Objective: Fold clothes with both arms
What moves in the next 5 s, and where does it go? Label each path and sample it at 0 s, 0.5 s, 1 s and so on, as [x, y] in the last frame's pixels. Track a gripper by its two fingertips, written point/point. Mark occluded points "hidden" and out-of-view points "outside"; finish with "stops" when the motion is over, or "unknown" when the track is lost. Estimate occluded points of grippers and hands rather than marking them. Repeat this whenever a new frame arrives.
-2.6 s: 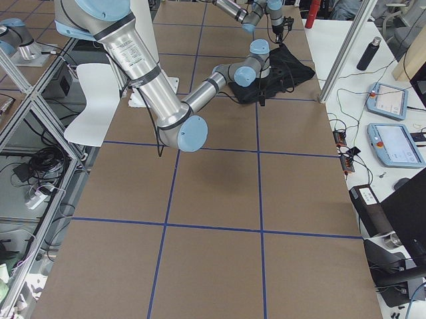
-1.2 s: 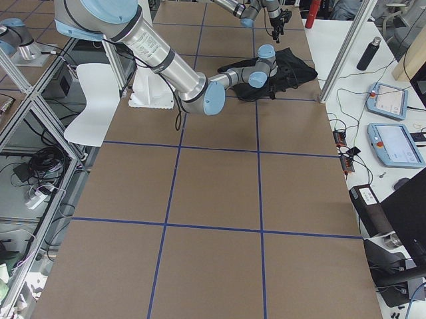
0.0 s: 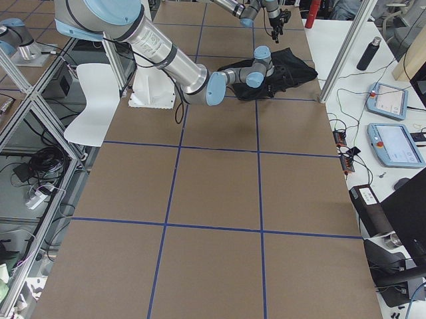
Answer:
black garment: [270, 74] [270, 74] [270, 74] [270, 74] [268, 75] [264, 77] [260, 80] [255, 84] [251, 88] stops
robot's right gripper: [272, 88]/[272, 97] [271, 89]/[271, 96] [270, 89]/[270, 96] [270, 90]/[270, 94] [268, 90]/[268, 90] [265, 87]/[265, 87] [251, 90]/[251, 90] [239, 99]/[239, 99] [237, 100]/[237, 102] [235, 89]/[235, 100] [222, 89]/[224, 98]

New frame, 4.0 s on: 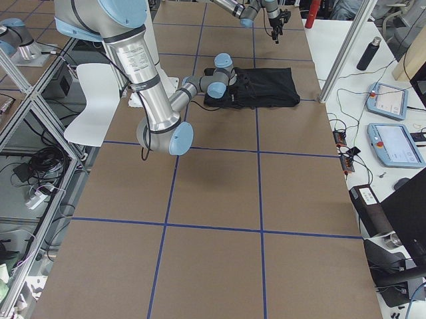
robot's left gripper: [281, 36]/[277, 44] [281, 36]/[277, 44] [281, 36]/[277, 44] [281, 36]/[277, 44] [281, 36]/[277, 44] [281, 36]/[277, 44] [281, 36]/[277, 44] [281, 36]/[277, 44] [281, 36]/[277, 44] [276, 37]/[273, 43] [253, 44]/[252, 48]
robot's right gripper: [237, 101]/[237, 102] [236, 89]/[236, 100] [223, 89]/[225, 98] [212, 94]/[216, 100] [212, 98]/[215, 101] [213, 99]/[214, 100] [214, 99]/[214, 99] [209, 107]/[209, 107] [206, 108]/[206, 109] [220, 98]/[222, 106] [231, 95]/[234, 106]

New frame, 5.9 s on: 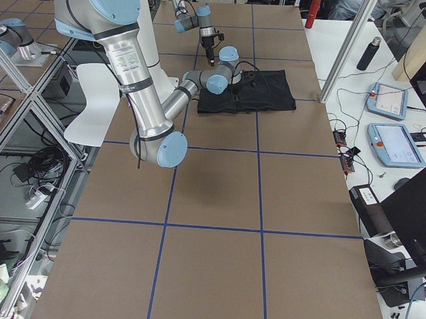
robot's left gripper: [211, 65]/[213, 67] [205, 71]/[207, 73] [201, 74]/[204, 76] stops
robot's right gripper: [236, 97]/[239, 110] [237, 98]/[240, 110] [237, 98]/[239, 110] [237, 97]/[239, 109] [237, 97]/[239, 109] [237, 98]/[239, 110] [238, 99]/[239, 112] [235, 102]/[235, 113] [233, 105]/[233, 114] stops

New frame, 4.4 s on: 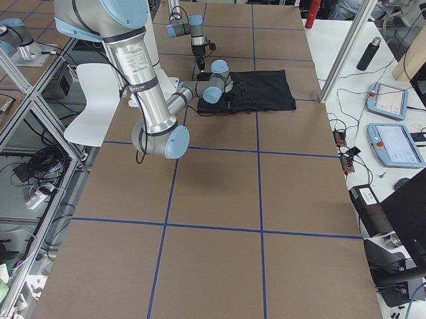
black garment: [246, 92] [246, 92] [243, 93] [237, 96] [232, 98] [234, 100] [242, 101] [249, 102] [259, 103] [267, 104] [271, 105]
robot's left gripper: [202, 77]/[203, 77] [202, 77]/[202, 77] [202, 76]/[202, 76] [200, 71]/[200, 71] [195, 66]/[195, 66] [202, 66]/[202, 66] [222, 65]/[223, 65] [247, 66]/[247, 66] [270, 66]/[270, 66] [280, 70]/[280, 70] [288, 73]/[288, 73]
robot's right gripper: [233, 106]/[233, 113] [233, 108]/[233, 110] [229, 106]/[229, 107] [213, 107]/[213, 108] [205, 107]/[205, 108] [209, 107]/[210, 108] [225, 104]/[225, 105] [244, 104]/[244, 105] [257, 106]/[257, 107] [263, 110]/[263, 111] [267, 113]/[267, 114]

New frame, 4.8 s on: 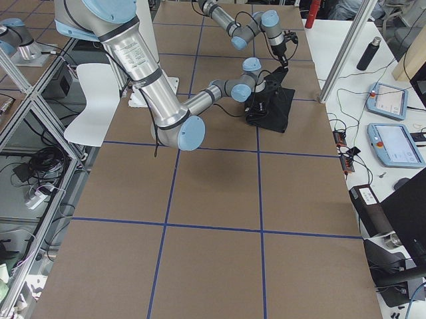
robot's left gripper: [285, 71]/[285, 71] [290, 76]/[291, 77] [291, 72]/[295, 76] [284, 63]/[285, 68] [278, 59]/[277, 64] [277, 59]/[276, 64] [276, 59]/[276, 64] [276, 58]/[276, 64] [277, 58]/[276, 63] stops
robot's right gripper: [264, 112]/[264, 113] [271, 116]/[271, 117] [279, 115]/[279, 118] [279, 96]/[281, 108] [267, 88]/[269, 100] [255, 89]/[257, 97] [255, 90]/[257, 94] [260, 91]/[260, 91] [272, 96]/[272, 96] [290, 100]/[290, 100] [303, 92]/[303, 92]

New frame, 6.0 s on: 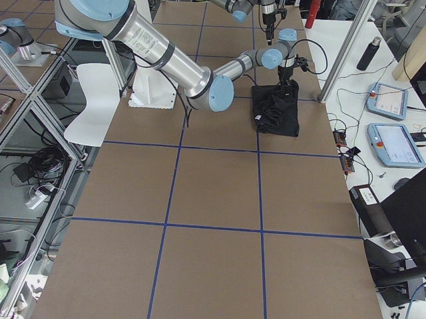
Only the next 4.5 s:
black garment: [276, 109] [276, 109] [276, 109] [276, 109] [276, 109] [276, 109] [276, 110] [277, 111] [280, 113] [283, 114]
robot's left gripper: [272, 39]/[269, 45] [266, 23]/[262, 30] [265, 17]/[261, 24] stops
robot's right gripper: [282, 91]/[285, 98] [268, 101]/[273, 113] [265, 99]/[271, 110] [270, 100]/[277, 110] [270, 104]/[274, 111] [273, 105]/[273, 105] [283, 108]/[283, 108] [301, 117]/[301, 117] [309, 123]/[312, 127] [303, 104]/[309, 116]

